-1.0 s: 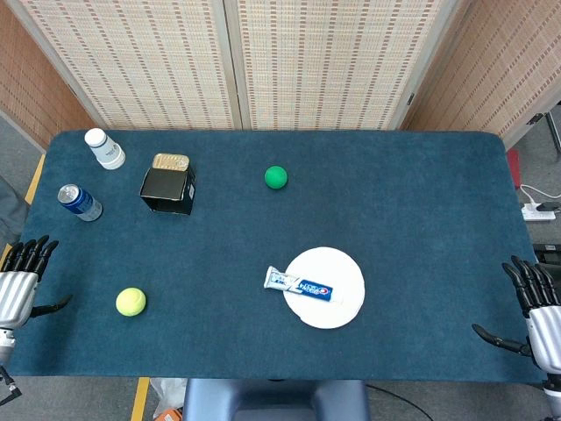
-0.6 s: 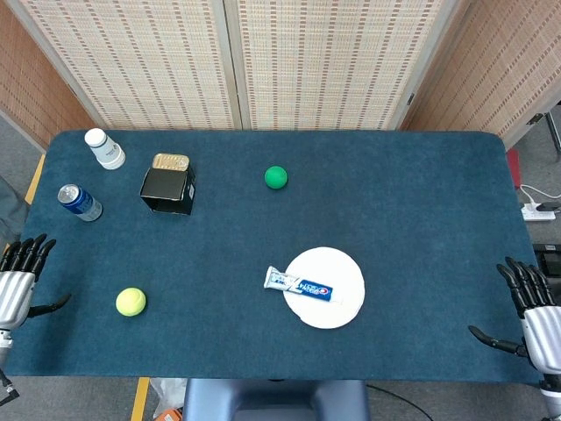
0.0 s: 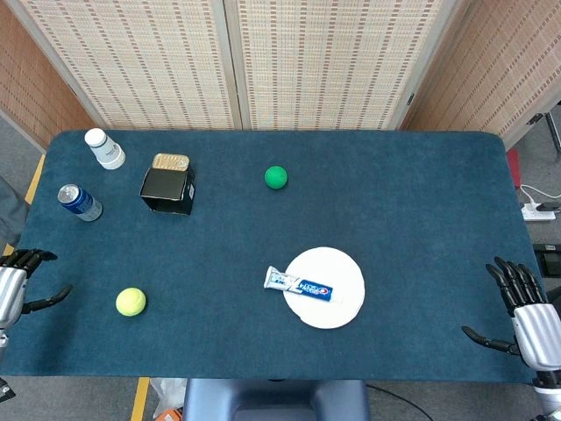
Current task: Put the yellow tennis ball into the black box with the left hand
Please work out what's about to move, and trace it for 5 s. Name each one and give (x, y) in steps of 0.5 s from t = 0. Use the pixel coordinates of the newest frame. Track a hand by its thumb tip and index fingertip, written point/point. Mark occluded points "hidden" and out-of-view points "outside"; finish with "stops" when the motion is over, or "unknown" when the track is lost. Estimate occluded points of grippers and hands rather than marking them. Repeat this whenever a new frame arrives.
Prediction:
yellow tennis ball: (131, 302) (131, 302) (131, 302) (131, 302) (131, 302) (131, 302) (136, 290) (143, 266) (150, 251) (158, 233) (166, 220)
left robot hand: (73, 286)/(57, 257) (43, 303)/(39, 301) (61, 343)/(58, 342) (111, 348)/(108, 346) (124, 342)/(120, 340) (134, 333)/(130, 332) (143, 318)/(138, 316) (151, 293)/(147, 292) (158, 273)/(153, 271) (162, 253)/(157, 252) (168, 241)/(164, 232)
right robot hand: (462, 327)/(486, 265) (463, 328)/(486, 266) (458, 331)/(479, 268) (458, 330)/(479, 267) (458, 331)/(479, 268) (457, 331)/(475, 268) (457, 331)/(475, 268) (455, 330)/(473, 268) (453, 328)/(470, 267) (452, 328)/(468, 265) (450, 329)/(465, 267)

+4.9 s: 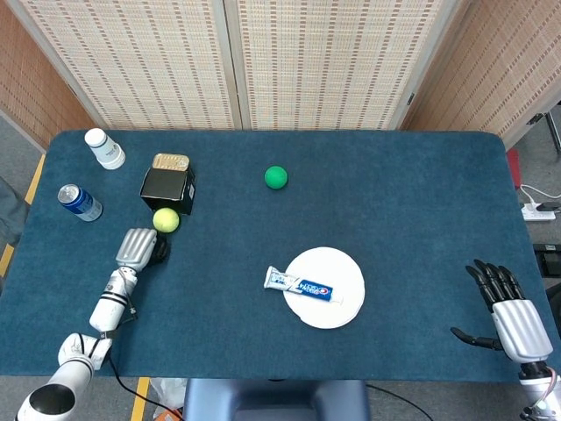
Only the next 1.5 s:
yellow tennis ball: (166, 220) hidden (166, 197) (166, 197)
left robot hand: (165, 243)/(160, 242) (176, 237)/(173, 205) (176, 240)/(171, 204) (172, 243)/(165, 207)

